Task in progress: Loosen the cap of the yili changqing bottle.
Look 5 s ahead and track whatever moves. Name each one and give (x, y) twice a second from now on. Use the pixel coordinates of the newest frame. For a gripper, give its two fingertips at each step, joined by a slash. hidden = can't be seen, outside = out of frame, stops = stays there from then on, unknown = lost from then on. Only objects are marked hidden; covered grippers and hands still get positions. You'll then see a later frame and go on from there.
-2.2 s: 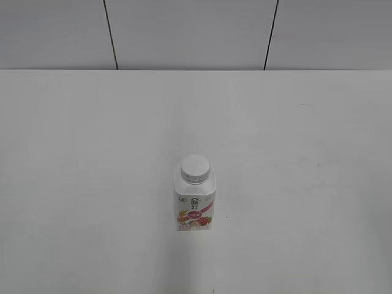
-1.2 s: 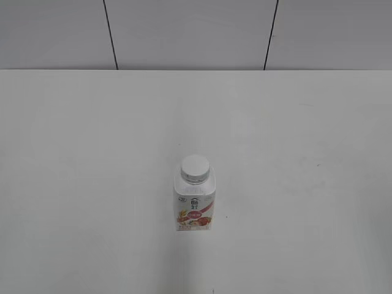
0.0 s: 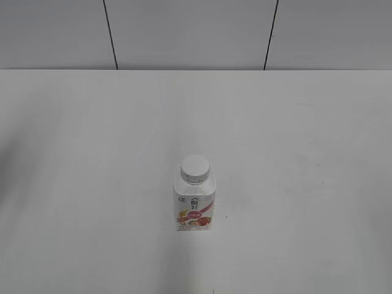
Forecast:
robot's left gripper: outside (49, 66)/(68, 71) (68, 103)/(84, 110) (101, 161)/(108, 175) (123, 170)/(128, 190) (142, 185)/(145, 204) (166, 193)/(169, 216) (174, 195)/(177, 219) (189, 191)/(190, 217) (201, 193)/(202, 219) (206, 196)/(207, 216)

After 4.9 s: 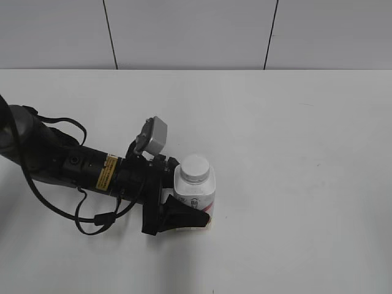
white yogurt bottle: (195, 196) (198, 182) (206, 144) (206, 152) stops
white bottle cap: (195, 167) (199, 151) (208, 116) (207, 125) (207, 125) (205, 123) (205, 125) stops
robot's left gripper: (205, 195)/(207, 219) (209, 186)/(210, 205) (216, 146)/(219, 164) (215, 155)/(219, 171) (214, 154)/(218, 170) (212, 156)/(216, 172) stops
robot's right gripper: outside outside outside outside outside outside outside outside outside (387, 112)/outside (254, 109)/(288, 117)

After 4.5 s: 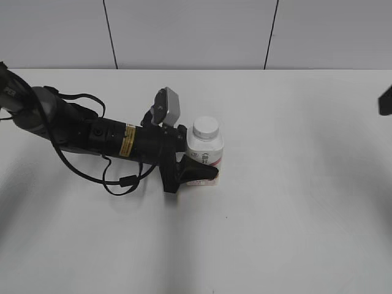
robot's right gripper: (382, 109)/outside (250, 109)/(284, 117) (204, 110)/(234, 115) (199, 122)/(228, 127) (194, 119)/(223, 124) (193, 116)/(222, 122) (193, 123)/(221, 128) (194, 127)/(218, 132) (194, 129)/(218, 132) (197, 133)/(217, 129) (202, 138)/(213, 126)

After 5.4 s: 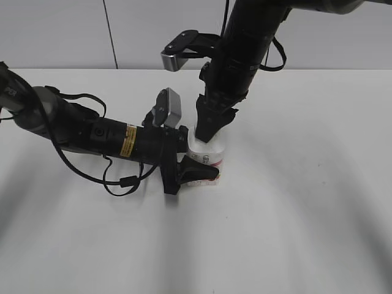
robot's right gripper: (205, 139)/(210, 125) (210, 140)/(207, 124) (210, 140)/(207, 124) (210, 140)/(207, 124) (210, 145)/(209, 124) (206, 124)/(220, 108) (200, 118)/(227, 113) (200, 121)/(230, 119) (194, 122)/(223, 122) (190, 127)/(219, 127) (190, 132)/(219, 133)

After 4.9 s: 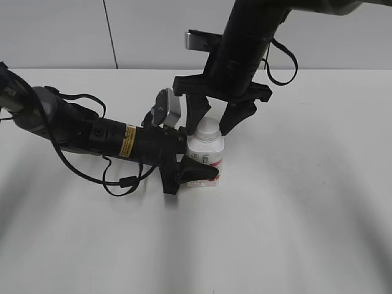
robot's right gripper: (190, 132)/(219, 132) (194, 134)/(217, 134) (201, 138)/(216, 129) (210, 140)/(212, 125) (213, 140)/(213, 123) (212, 140)/(212, 124) (213, 144)/(213, 123) (210, 143)/(215, 122) (220, 136)/(234, 118) (222, 128)/(243, 113) (212, 131)/(238, 124)

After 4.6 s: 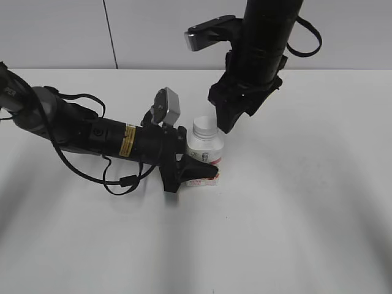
robot's right gripper: (225, 130)/(246, 116) (211, 130)/(239, 125) (202, 120)/(232, 121) (193, 109)/(222, 112) (188, 121)/(217, 124) (188, 121)/(217, 124) (191, 128)/(220, 131) (191, 129)/(219, 132) (198, 130)/(220, 129) (205, 135)/(215, 122) (209, 136)/(214, 120)

